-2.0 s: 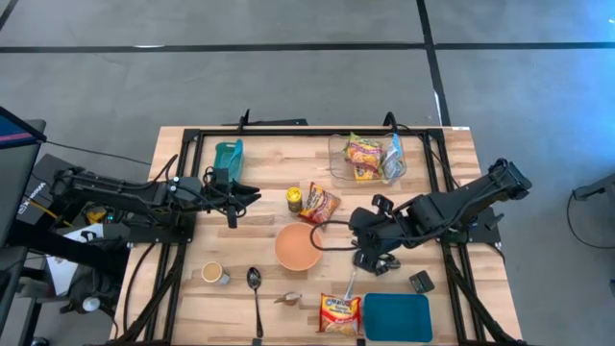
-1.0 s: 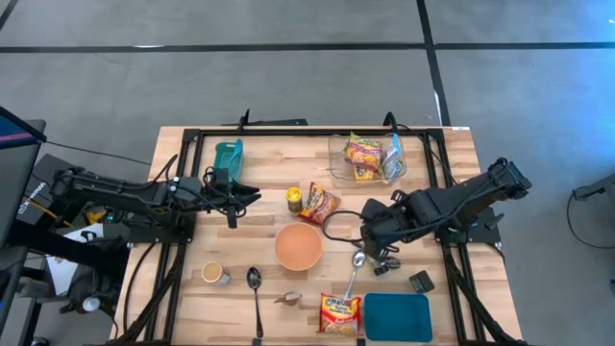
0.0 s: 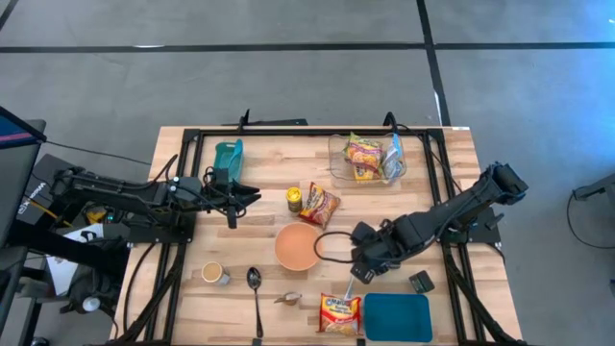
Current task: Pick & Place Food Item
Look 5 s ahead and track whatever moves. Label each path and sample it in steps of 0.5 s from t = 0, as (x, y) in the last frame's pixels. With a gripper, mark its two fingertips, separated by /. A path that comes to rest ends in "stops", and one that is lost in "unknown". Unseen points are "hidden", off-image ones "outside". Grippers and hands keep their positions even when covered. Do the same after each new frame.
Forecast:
robot's right gripper: (364, 254)/(364, 254) (375, 256)/(375, 256) (379, 264)/(379, 264) (386, 263)/(386, 263) (384, 273)/(384, 273) (385, 274)/(386, 274) (381, 278)/(392, 272) (372, 270)/(388, 261) (370, 270)/(386, 261) (372, 264)/(387, 256) (373, 259)/(387, 248)

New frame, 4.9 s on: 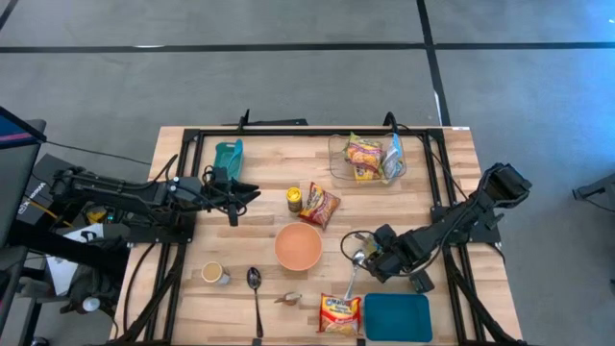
spice jar with black cap: (375, 254) (372, 254) (372, 254) (372, 254) (372, 254) (372, 254) (372, 254) (372, 252) (360, 249) (348, 243) (336, 234)
robot's right gripper: (375, 258)/(390, 249) (373, 262)/(386, 249) (374, 263)/(386, 250) (375, 262)/(387, 250) (377, 260)/(385, 252) (376, 260)/(384, 252) (376, 260)/(384, 252) (377, 258)/(385, 250) (367, 262)/(375, 253) (345, 246)/(353, 236) (328, 233)/(335, 223)

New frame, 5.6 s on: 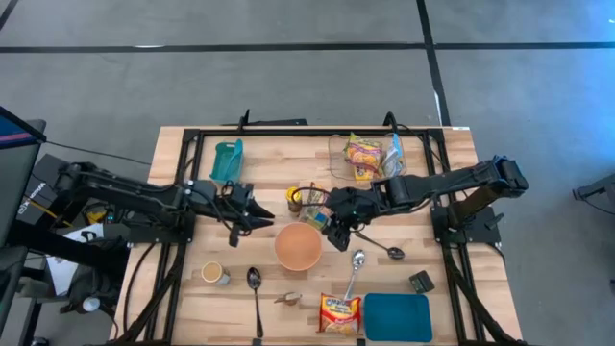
spice jar with black cap: (322, 222) (321, 227) (320, 232) (320, 235) (321, 235) (320, 233) (318, 230) (316, 227) (318, 229) stops
robot's left gripper: (275, 218)/(274, 223) (288, 220)/(287, 225) (293, 220)/(289, 236) (306, 219)/(303, 238) (313, 222)/(309, 241) stops
robot's right gripper: (323, 232)/(328, 222) (326, 240)/(329, 230) (328, 245)/(330, 235) (329, 247)/(331, 236) (329, 247)/(331, 236) (326, 240)/(329, 230) (326, 241)/(329, 231) (323, 238)/(325, 228) (324, 240)/(327, 231) stops

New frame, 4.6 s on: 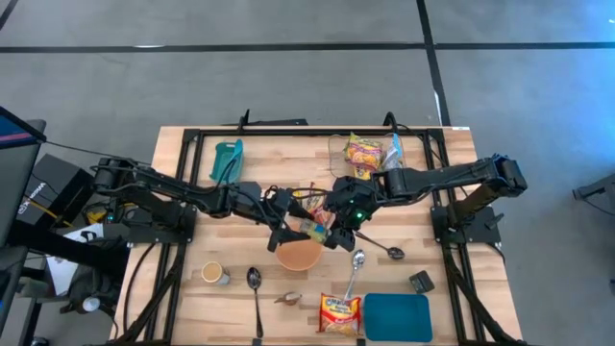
spice jar with black cap: (319, 233) (319, 232) (319, 232) (319, 232) (319, 232) (319, 231) (319, 231) (320, 231) (317, 217) (311, 195) (306, 173)
robot's left gripper: (314, 219)/(310, 237) (314, 221)/(311, 235) (314, 222)/(311, 234) (313, 223)/(311, 234) (313, 223)/(311, 234) (313, 223)/(311, 234) (313, 223)/(311, 234) (313, 223)/(311, 234) (313, 213)/(311, 225) (295, 171)/(297, 183) (294, 164)/(298, 175)
robot's right gripper: (325, 244)/(328, 235) (325, 244)/(328, 235) (325, 244)/(328, 235) (325, 244)/(328, 235) (326, 244)/(328, 235) (324, 244)/(328, 231) (326, 240)/(329, 228) (336, 216)/(340, 203) (343, 204)/(351, 188) (352, 197)/(365, 186) (349, 199)/(359, 199)

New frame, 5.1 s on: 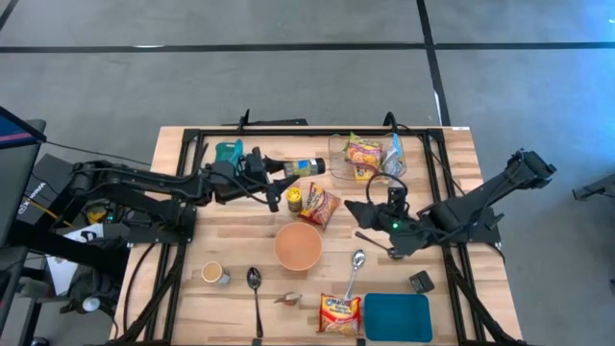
spice jar with black cap: (305, 168) (304, 166) (308, 164) (320, 169) (328, 171) (331, 175) (334, 178) stops
robot's left gripper: (295, 164)/(299, 176) (294, 163)/(299, 174) (295, 158)/(301, 169) (310, 164)/(316, 175) (320, 168)/(326, 180) (328, 177)/(333, 188) (328, 177)/(333, 189) (328, 177)/(333, 189) (327, 177)/(334, 192) (327, 186)/(334, 201) (328, 188)/(334, 204)
robot's right gripper: (346, 201)/(354, 203) (343, 192)/(344, 199) (341, 175)/(340, 185) (340, 173)/(339, 183) (340, 173)/(339, 183) (340, 171)/(340, 181) stops

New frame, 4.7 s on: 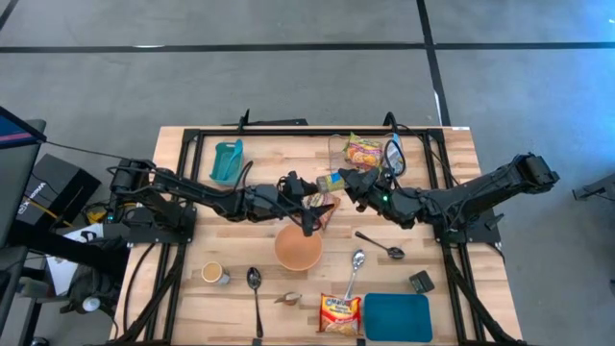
spice jar with black cap: (336, 181) (336, 178) (335, 172) (339, 186) (346, 193) (349, 193) (349, 194) (350, 194) (350, 195) (357, 227) (372, 269)
robot's left gripper: (328, 188)/(334, 204) (326, 190)/(332, 206) (314, 194)/(320, 210) (307, 188)/(312, 204) (307, 188)/(312, 204) (307, 187)/(312, 204) (301, 174)/(306, 191) stops
robot's right gripper: (339, 171)/(339, 178) (339, 169)/(340, 175) (335, 161)/(341, 159) (334, 177)/(342, 169) (339, 188)/(346, 179) (340, 189)/(347, 178) (341, 188)/(349, 178) (342, 188)/(349, 179) (343, 188)/(351, 178) (344, 220)/(347, 208) (366, 273)/(367, 261)

